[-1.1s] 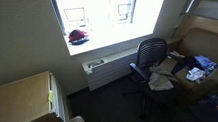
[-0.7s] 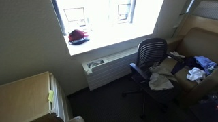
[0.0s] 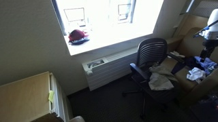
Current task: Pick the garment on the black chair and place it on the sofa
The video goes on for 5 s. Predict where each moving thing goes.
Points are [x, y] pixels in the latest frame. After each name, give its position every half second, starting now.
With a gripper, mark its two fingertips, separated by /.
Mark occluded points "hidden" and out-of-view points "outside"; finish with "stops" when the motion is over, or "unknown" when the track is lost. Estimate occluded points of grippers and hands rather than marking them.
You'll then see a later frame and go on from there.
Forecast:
khaki garment: [161, 77] [161, 77] [161, 77] [161, 77] [161, 77] [161, 77] [161, 77] [161, 77] [161, 77] [161, 75] [159, 69]
robot gripper: [202, 62]/[201, 60] [188, 60]/[187, 57] [167, 69]/[166, 66] [167, 73]/[166, 69] [165, 75]/[163, 72] [161, 76]/[159, 72] [159, 76]/[157, 73] [157, 77]/[156, 74] [156, 78]/[155, 76] [157, 74]/[156, 73] [157, 63]/[156, 62]

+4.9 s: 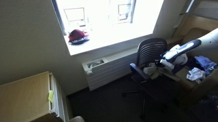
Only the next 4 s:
khaki garment: [159, 70] [159, 58] [170, 41] [200, 24] hidden [212, 57] [206, 59] [199, 62] [193, 64]
robot gripper: [156, 65]/[156, 64] [162, 46]/[162, 45] [179, 24]/[178, 23] outside outside outside outside outside outside

